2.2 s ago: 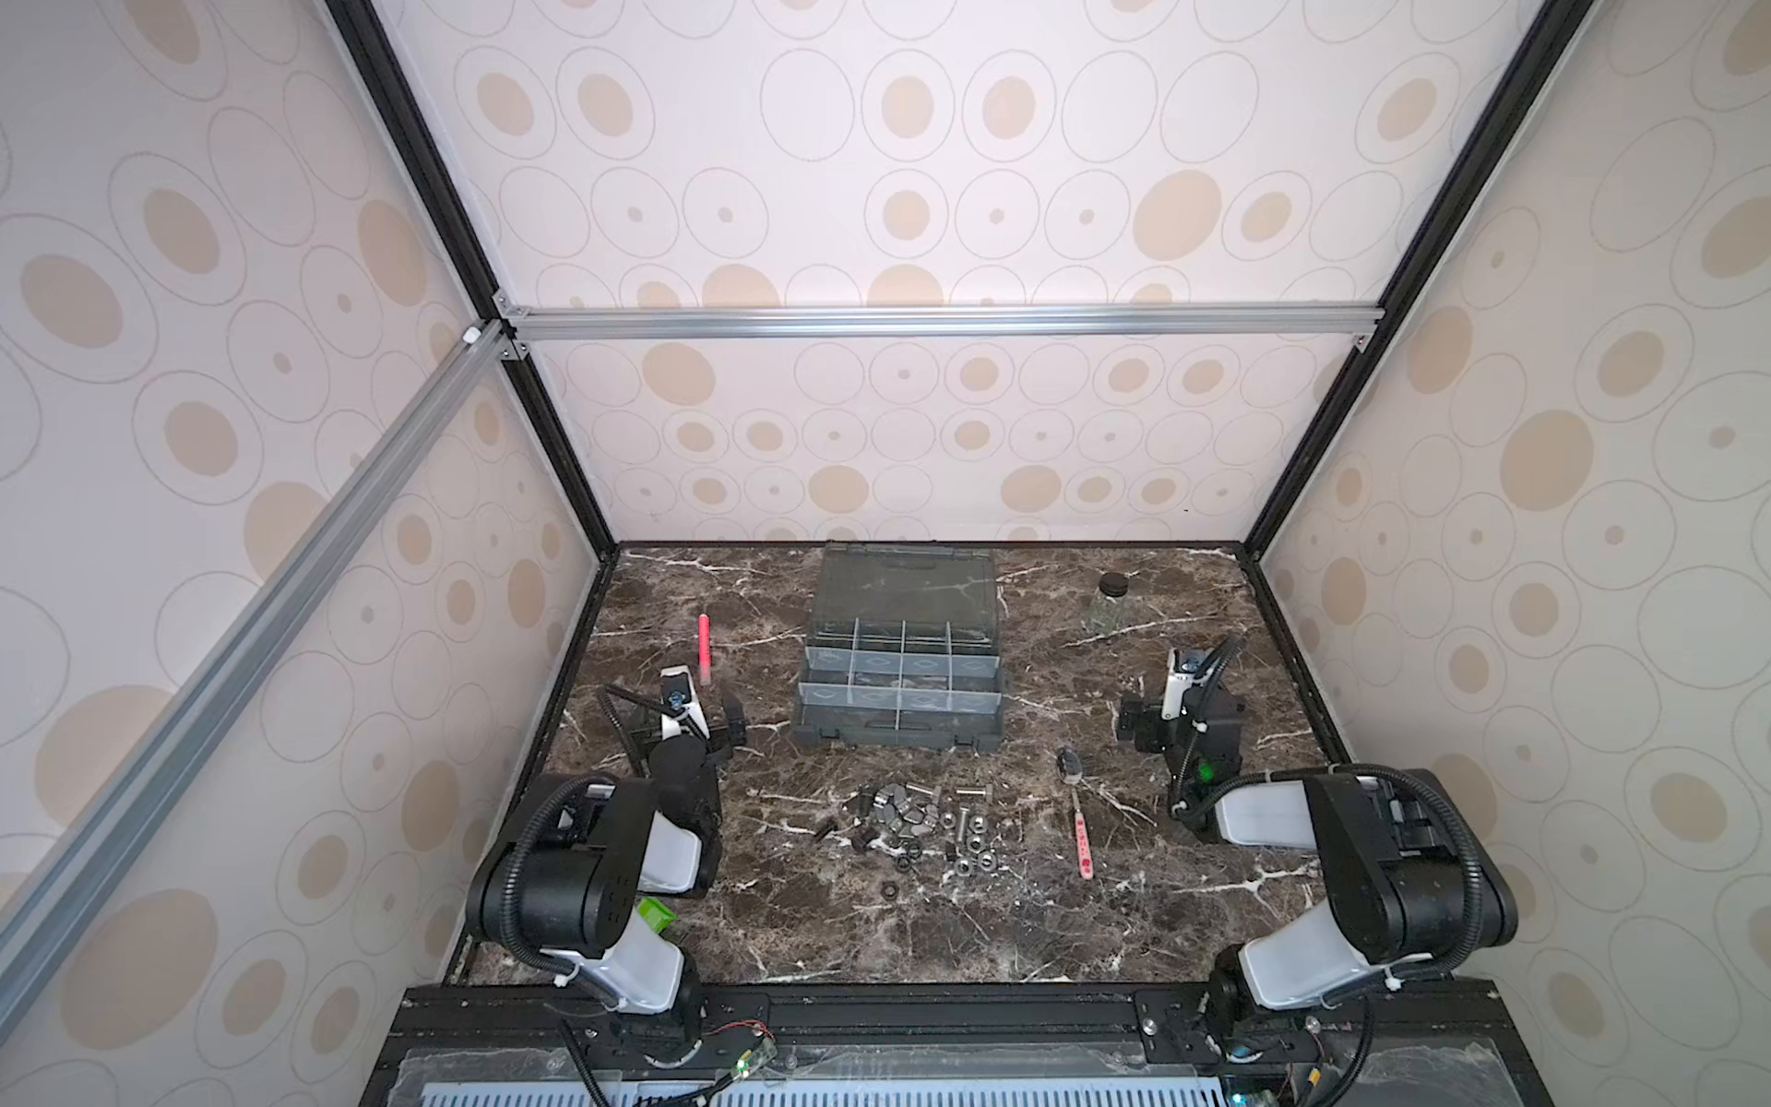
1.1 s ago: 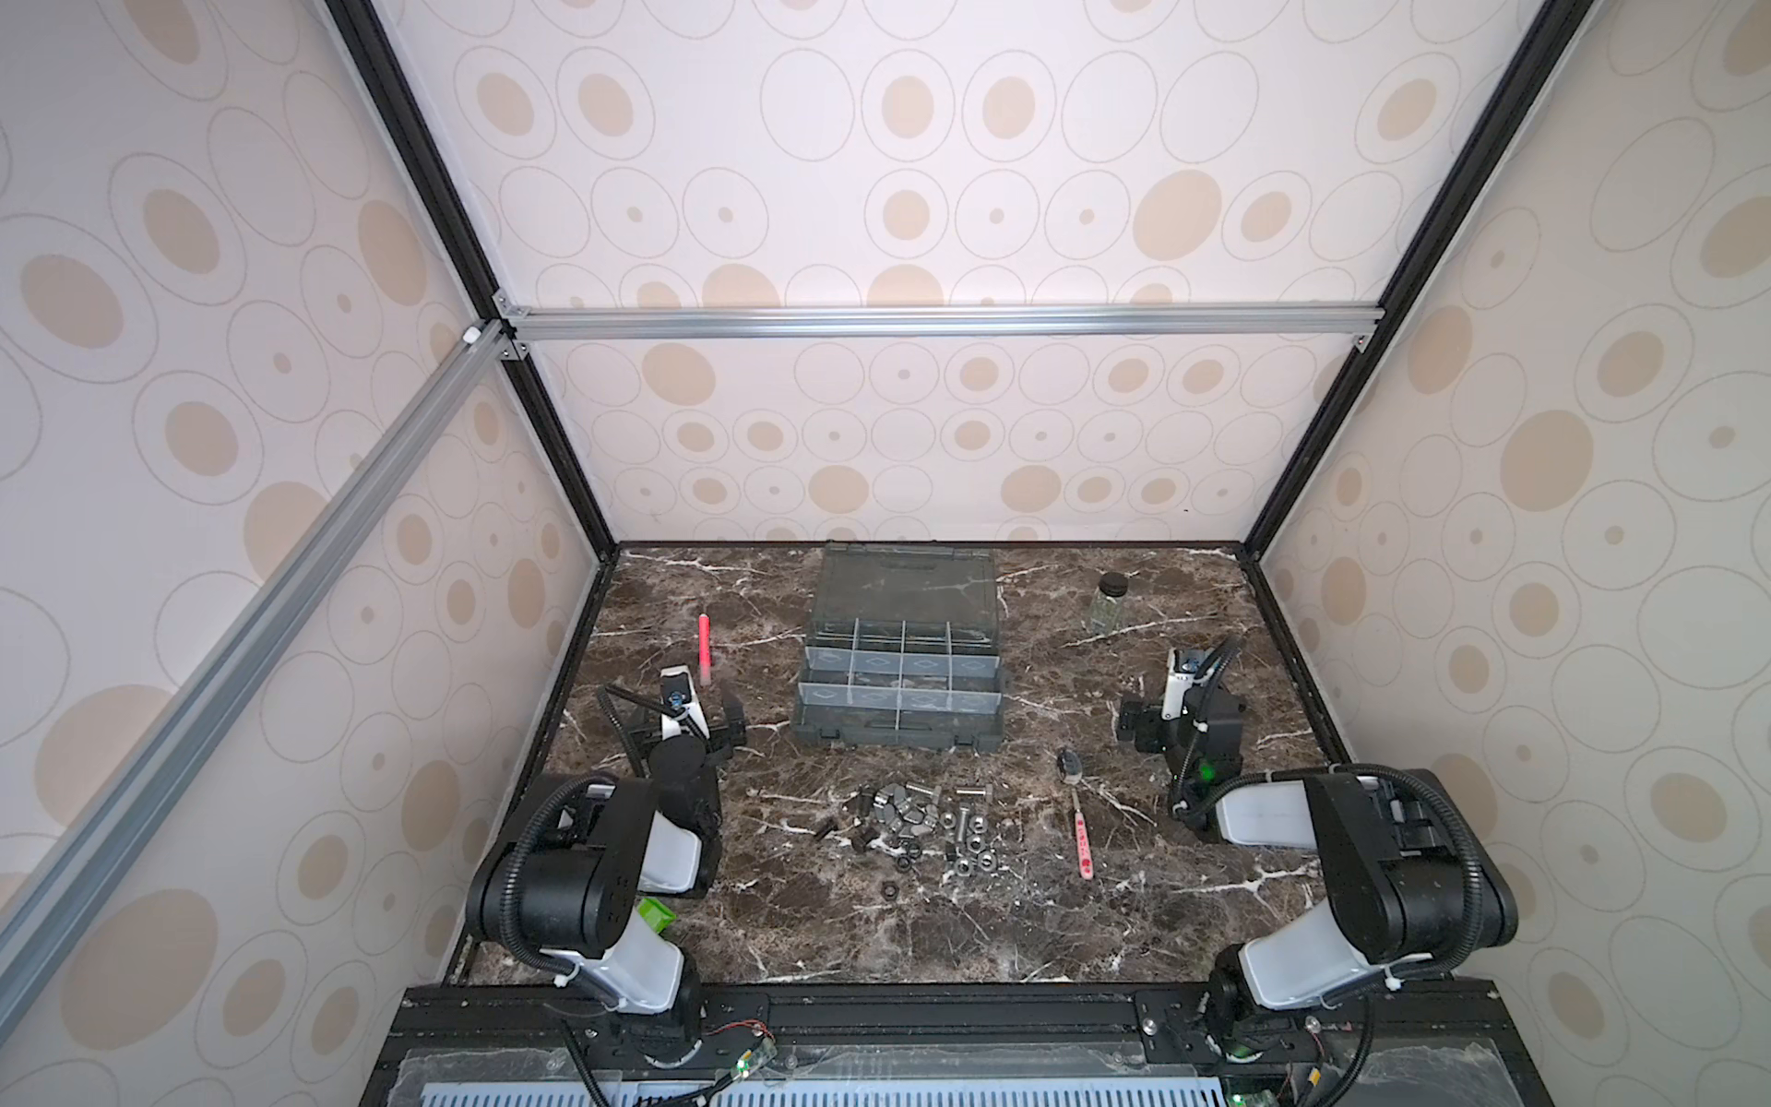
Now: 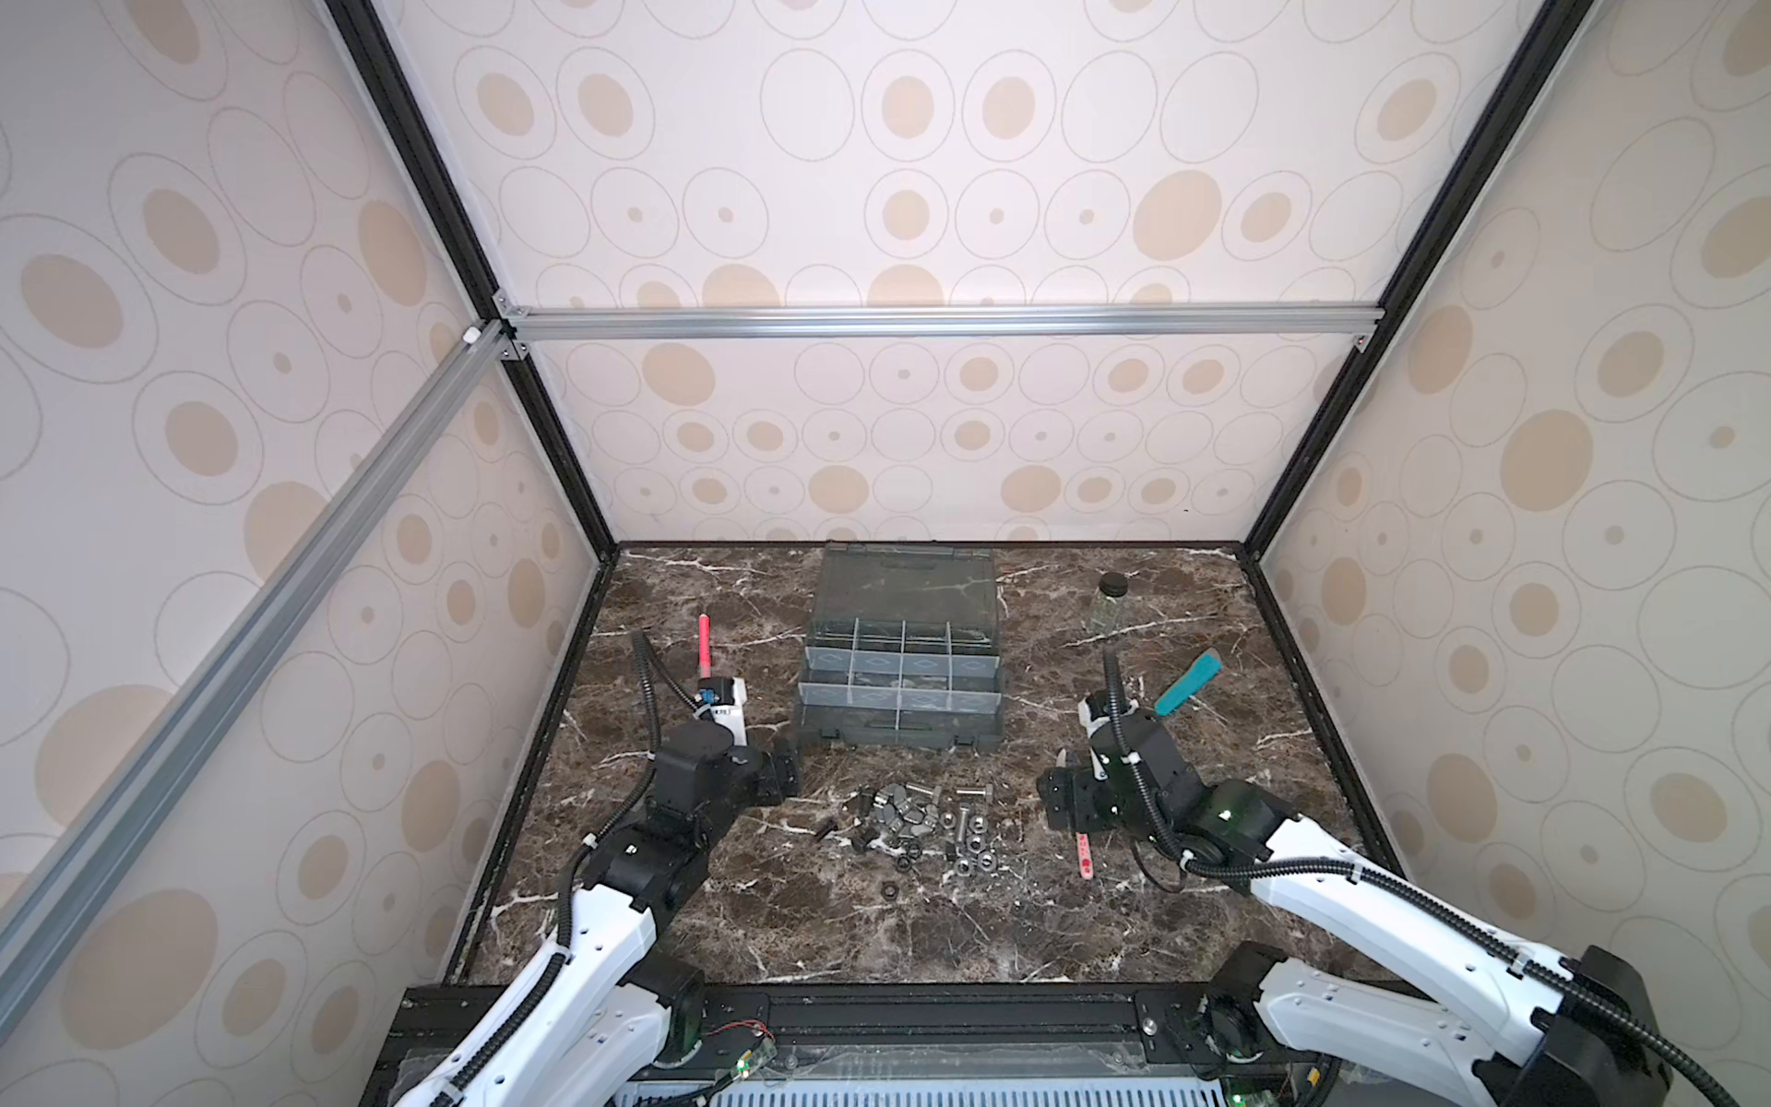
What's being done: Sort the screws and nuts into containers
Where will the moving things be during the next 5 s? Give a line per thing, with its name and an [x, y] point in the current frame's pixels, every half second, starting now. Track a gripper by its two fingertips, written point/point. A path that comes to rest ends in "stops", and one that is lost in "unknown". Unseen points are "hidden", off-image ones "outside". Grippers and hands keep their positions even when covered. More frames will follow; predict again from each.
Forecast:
left gripper: [791, 767]/[791, 789] [827, 792]/[825, 827] [844, 808]/[838, 847] [846, 816]/[838, 856] [848, 819]/[840, 857] [845, 824]/[837, 853] [842, 827]/[837, 850] [854, 801]/[848, 823] [864, 743]/[859, 764] [856, 704]/[850, 725] [856, 699]/[851, 727]

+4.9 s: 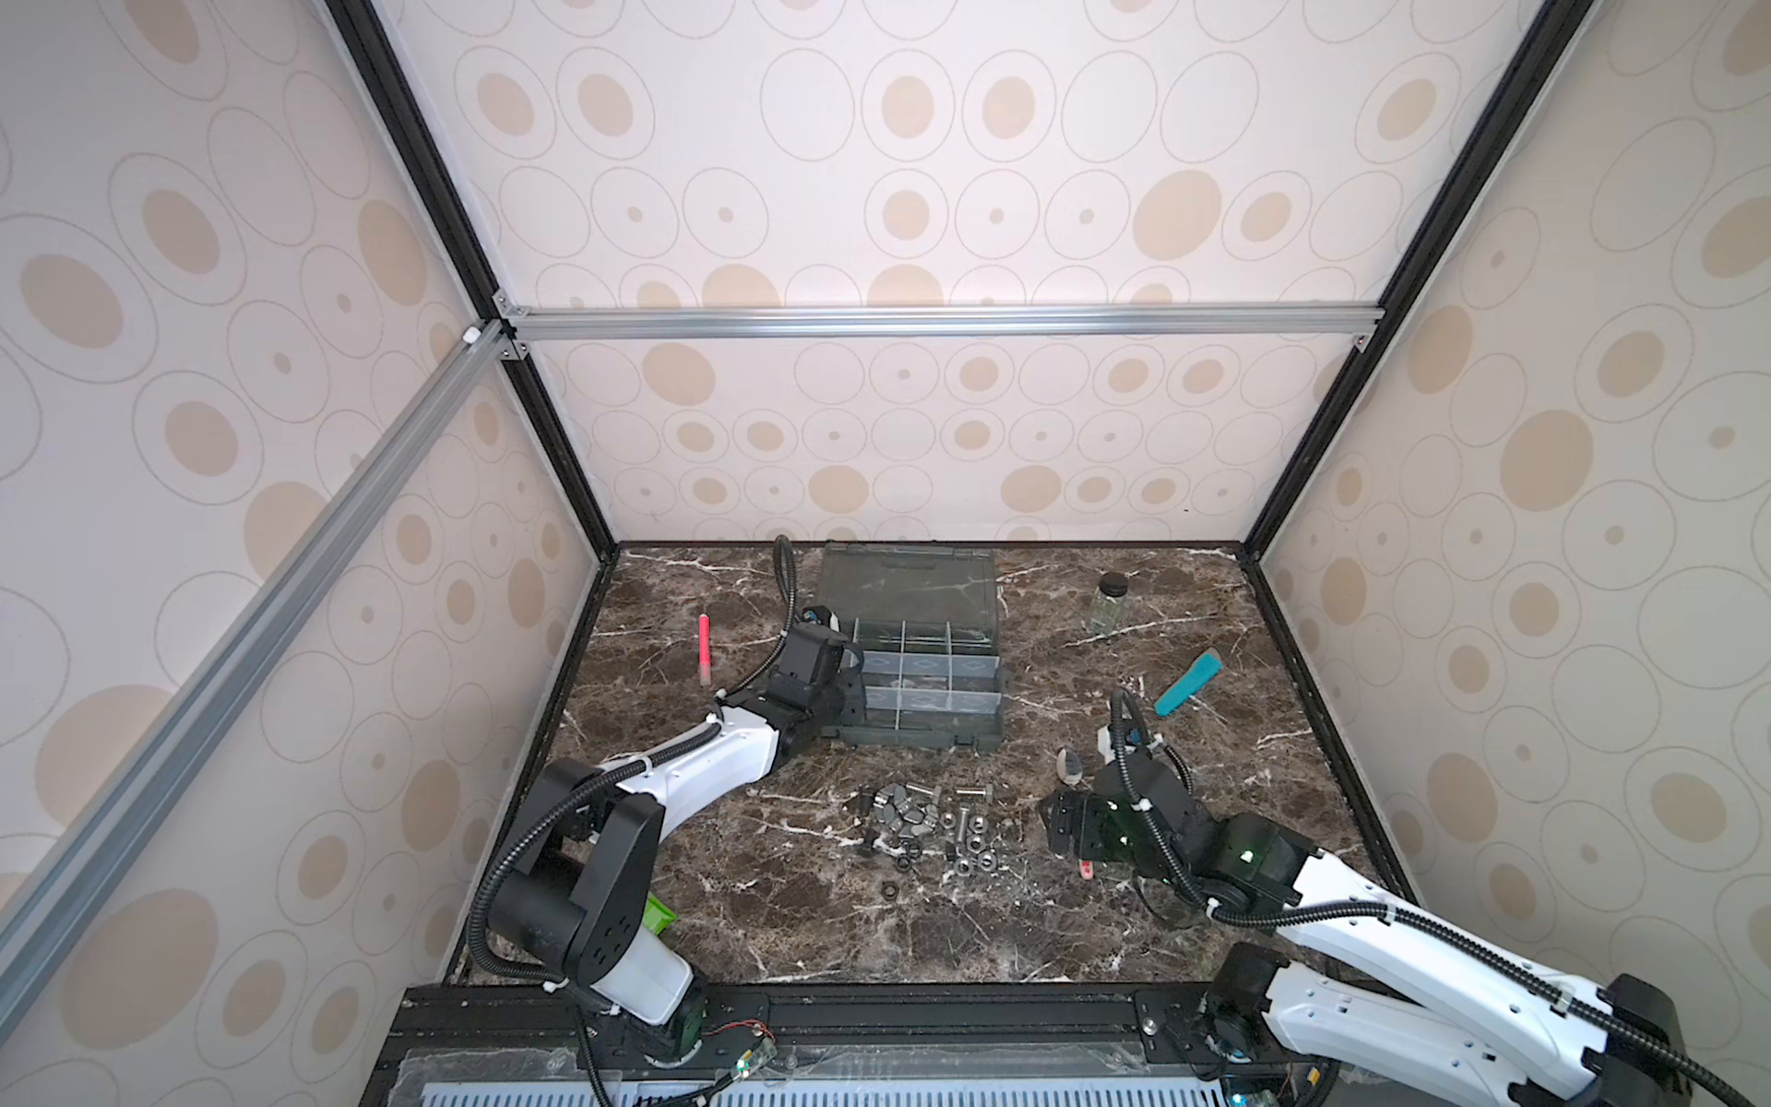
left gripper: [858, 697]/[852, 725] [847, 706]/[844, 733] [854, 738]/[850, 766] [861, 770]/[856, 798] [867, 796]/[862, 824] [871, 808]/[865, 838] [875, 810]/[869, 840] [877, 808]/[869, 836] [877, 808]/[869, 830] [880, 805]/[872, 825] [880, 749]/[871, 768]
right gripper: [1043, 808]/[1049, 841] [1043, 805]/[1049, 839] [1030, 809]/[1034, 843] [1016, 814]/[1020, 847] stops

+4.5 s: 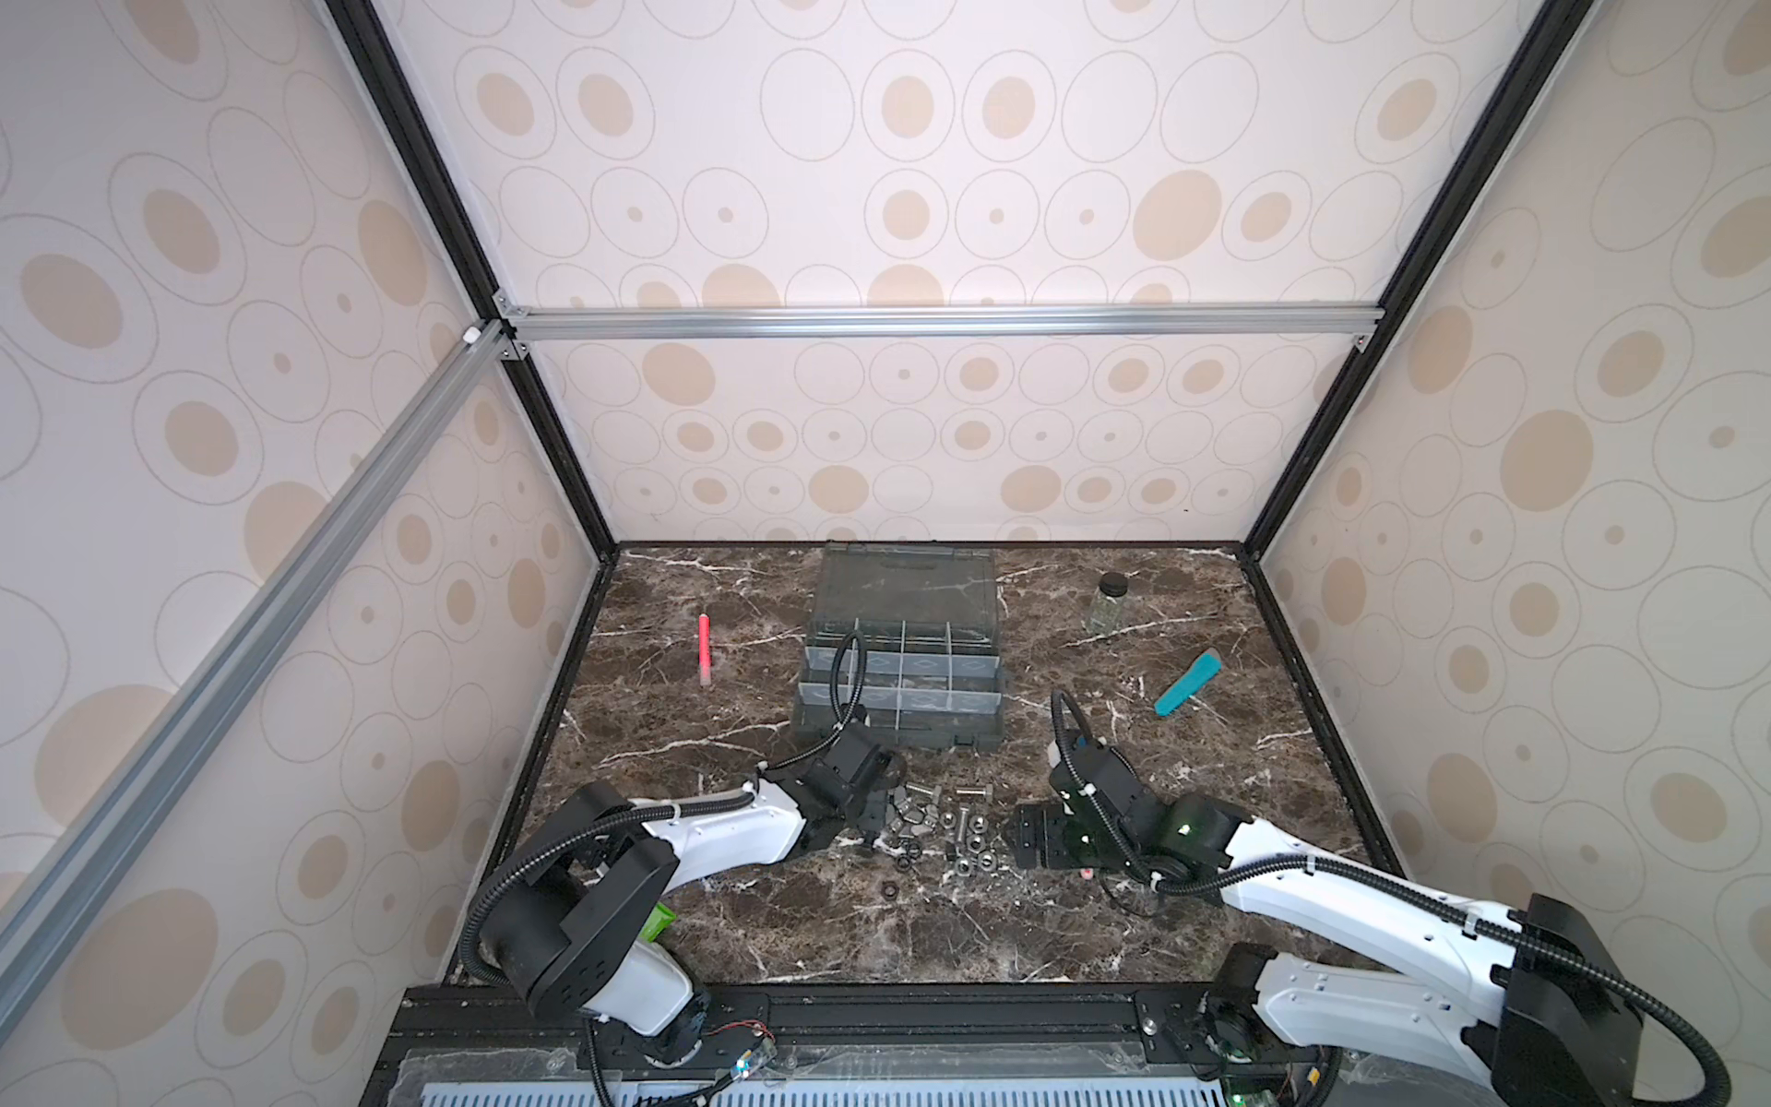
left gripper: [883, 803]/[875, 822] [879, 745]/[871, 764] [877, 702]/[869, 723] [877, 699]/[871, 724] [869, 704]/[864, 731] [837, 727]/[834, 753] [782, 757]/[779, 780] [759, 775]/[757, 797] [761, 783]/[758, 806] stops
right gripper: [1013, 822]/[1015, 855] [1010, 819]/[1012, 852] [1005, 816]/[1008, 849] [997, 813]/[1001, 846] [977, 814]/[986, 846] [926, 826]/[946, 854] [875, 829]/[899, 855] [855, 833]/[878, 856] [855, 839]/[874, 858] [854, 840]/[868, 854] [841, 815]/[855, 829]

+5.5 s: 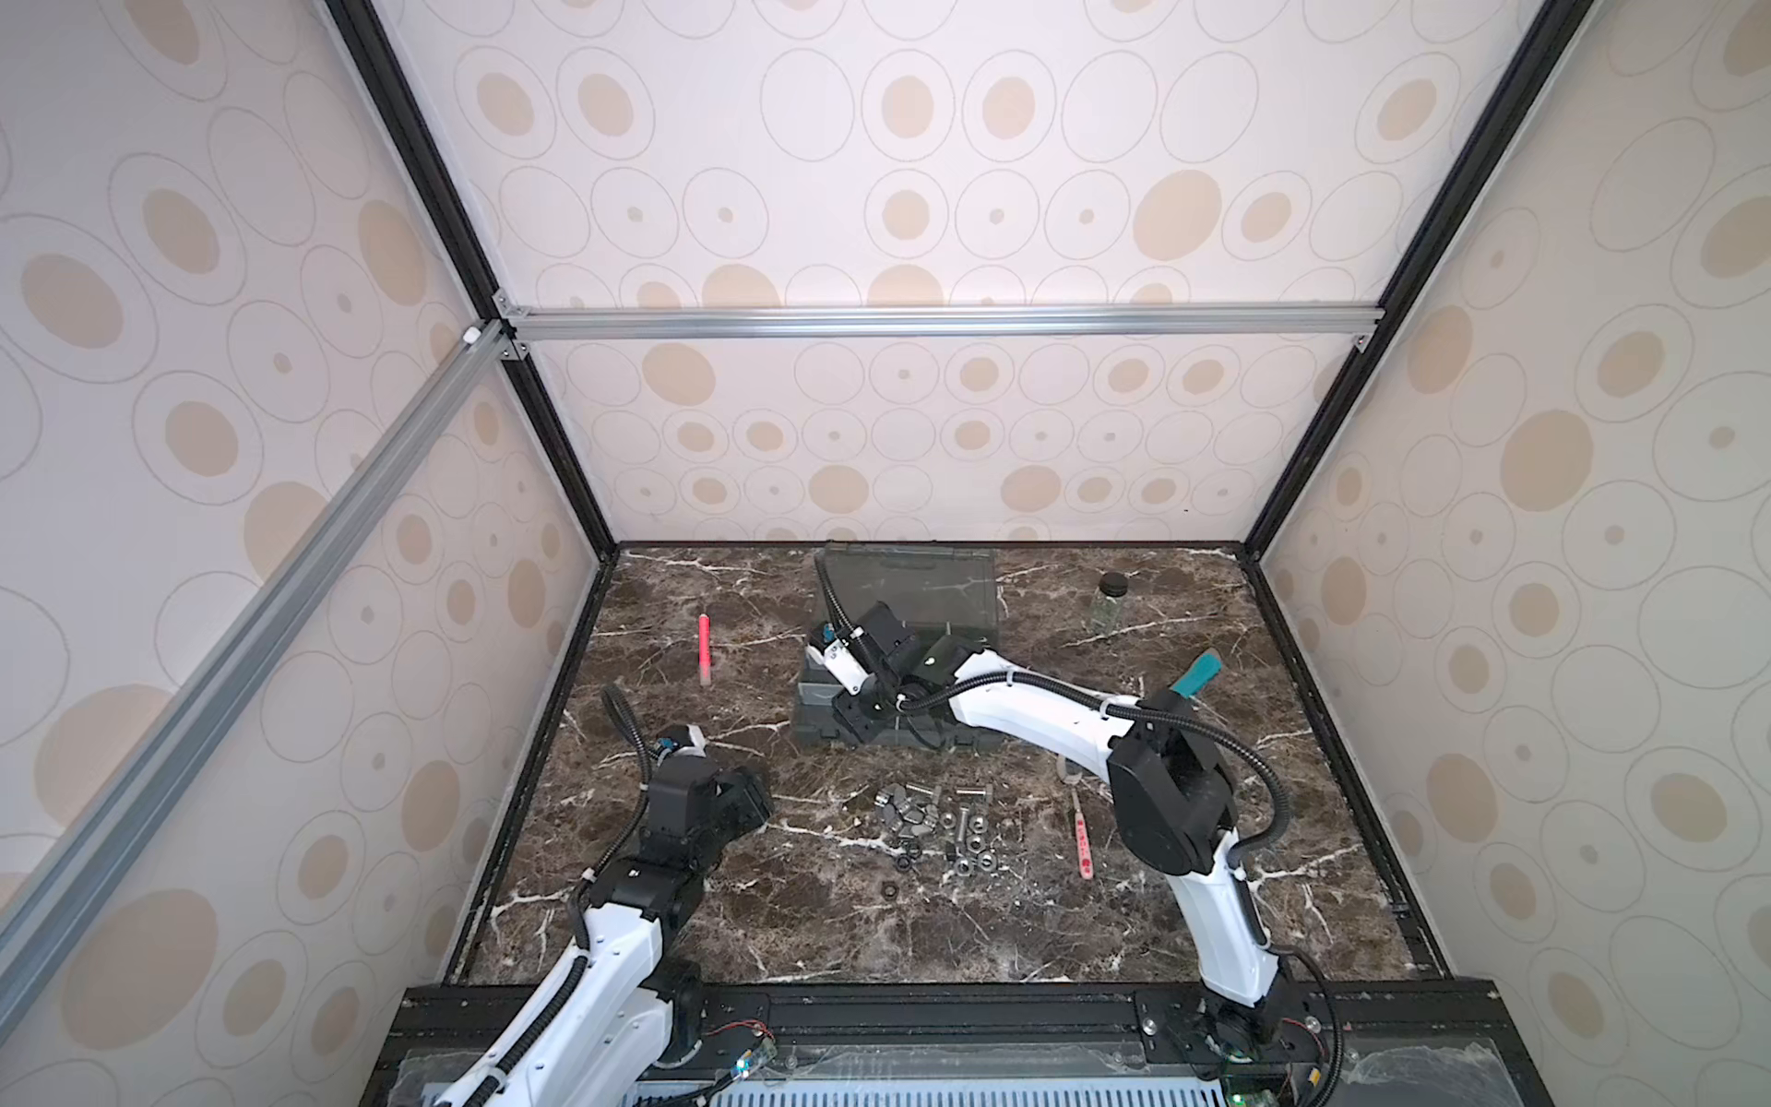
left gripper: [766, 794]/[764, 816] [772, 793]/[769, 815] [775, 791]/[773, 814] [780, 788]/[778, 813] [801, 784]/[798, 813] [850, 789]/[844, 822] [880, 789]/[872, 822] [890, 795]/[879, 829] stops
right gripper: [844, 720]/[858, 731] [838, 713]/[855, 726] [847, 713]/[867, 731] [901, 736]/[919, 759] [980, 791]/[993, 819] [1007, 803]/[1018, 833] [1010, 800]/[1021, 831] [1026, 804]/[1037, 837] stops

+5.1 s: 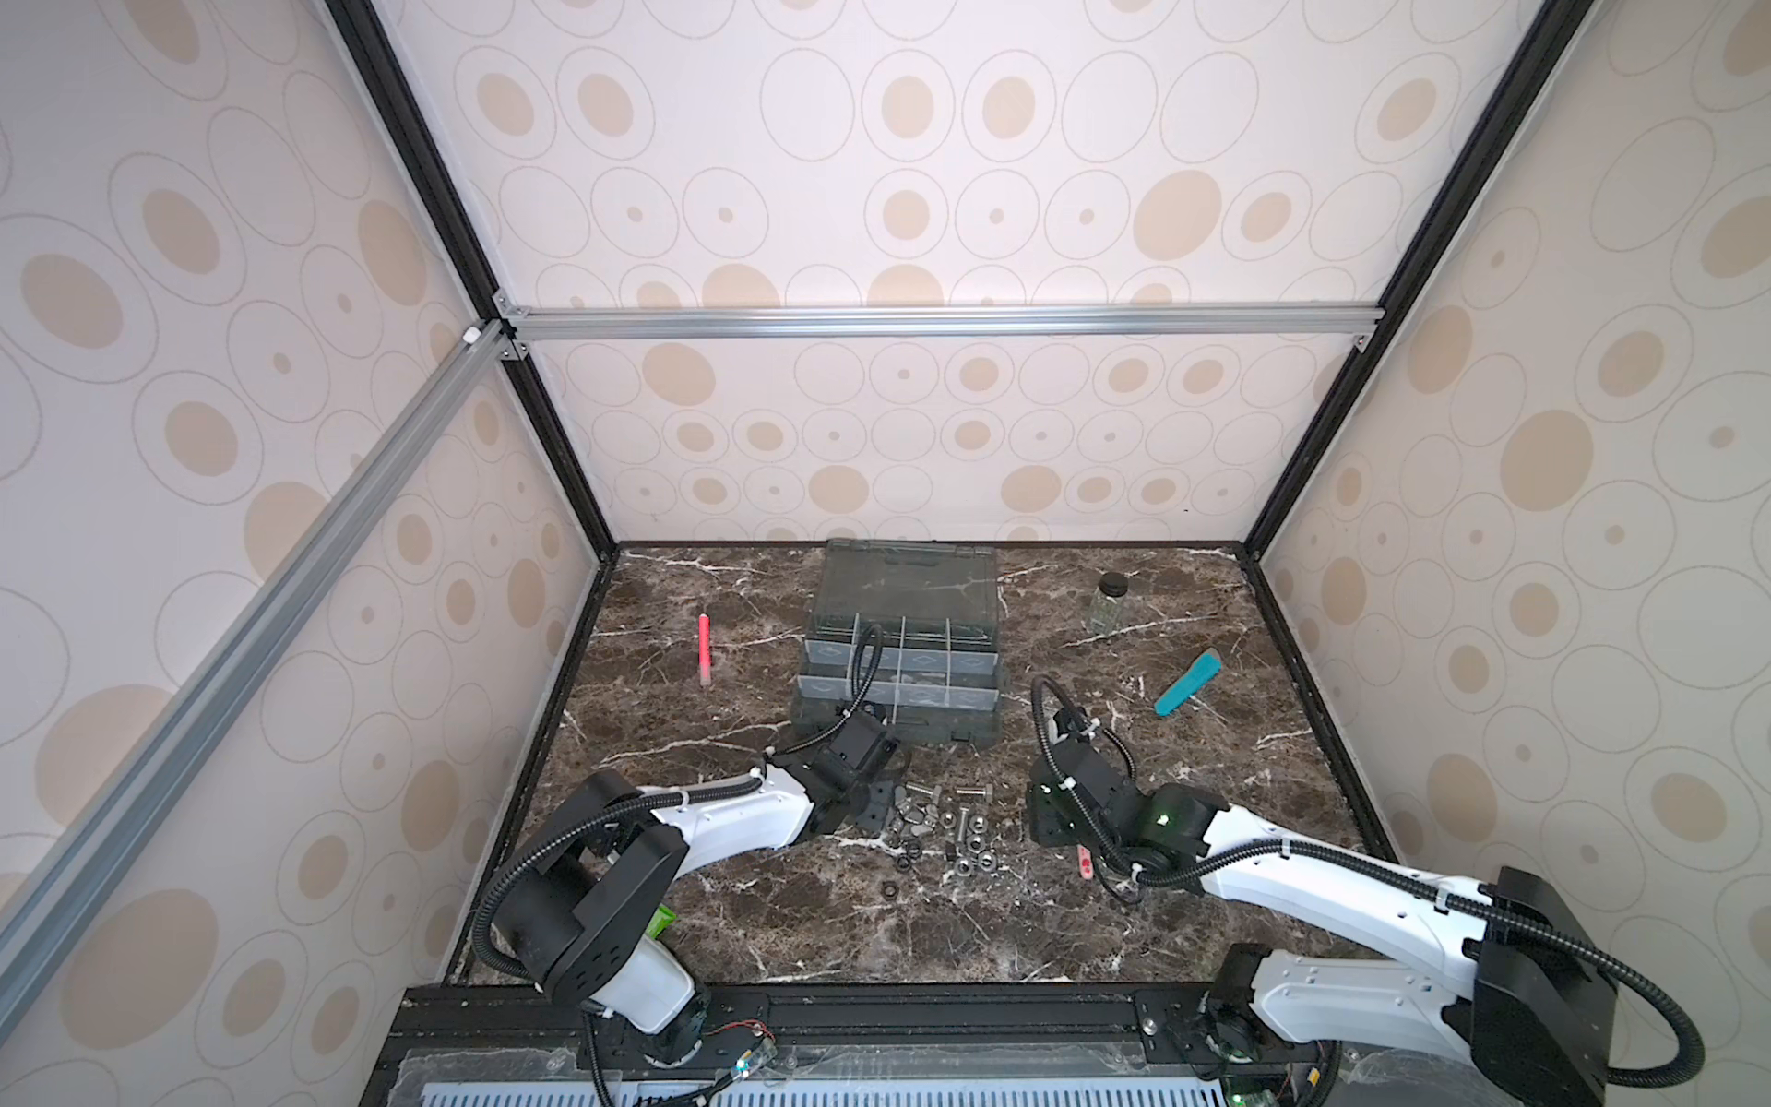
left gripper: [894, 803]/[885, 825] [894, 803]/[885, 822] [918, 761]/[910, 781] [944, 717]/[936, 737] [939, 707]/[931, 730] [926, 706]/[918, 732] [907, 716]/[899, 744] [882, 733]/[876, 760] [857, 752]/[854, 777] [846, 762]/[843, 787] [844, 766]/[841, 791]
right gripper: [1029, 808]/[1040, 841] [1032, 808]/[1043, 841] [1036, 811]/[1046, 843] [1040, 813]/[1048, 844] [1042, 815]/[1051, 845] [1045, 816]/[1053, 846] [1033, 814]/[1043, 844] [1011, 809]/[1025, 839] [970, 806]/[986, 836] [929, 810]/[948, 838] [901, 806]/[923, 834]

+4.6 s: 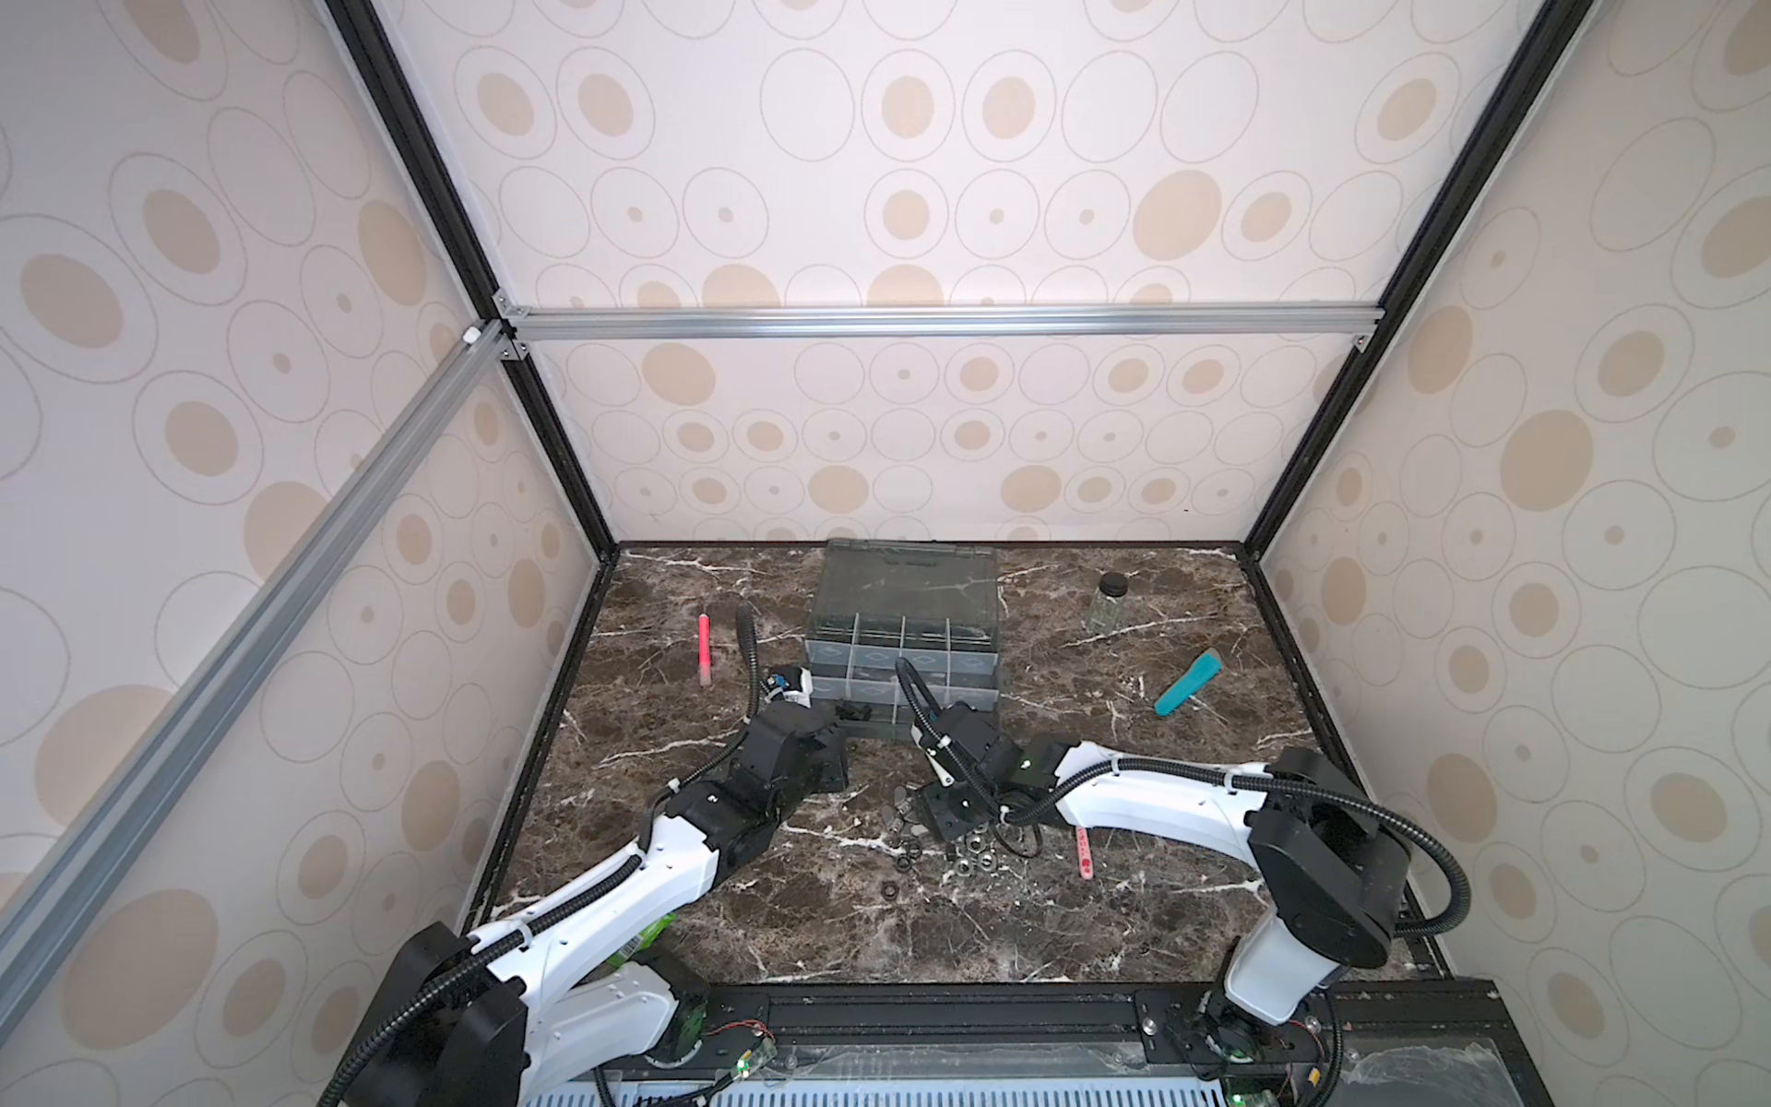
silver wing nut: [913, 811] hidden hidden hidden hidden hidden hidden hidden hidden [944, 717] [944, 717]
left gripper: [844, 764]/[841, 789] [844, 767]/[841, 792] [842, 768]/[839, 793] [841, 769]/[838, 794] [840, 770]/[837, 795] [837, 773]/[835, 798] [836, 776]/[833, 801] [836, 779]/[833, 804] [836, 782]/[833, 807] [850, 781]/[845, 808] [875, 787]/[867, 817]
right gripper: [921, 811]/[941, 839] [896, 805]/[919, 833] [896, 809]/[917, 833] [896, 812]/[913, 830] [895, 814]/[909, 827] [896, 794]/[910, 808] [905, 757]/[919, 772] [919, 740]/[934, 757] [933, 724]/[949, 742] [967, 725]/[984, 749] [1008, 754]/[1022, 782]

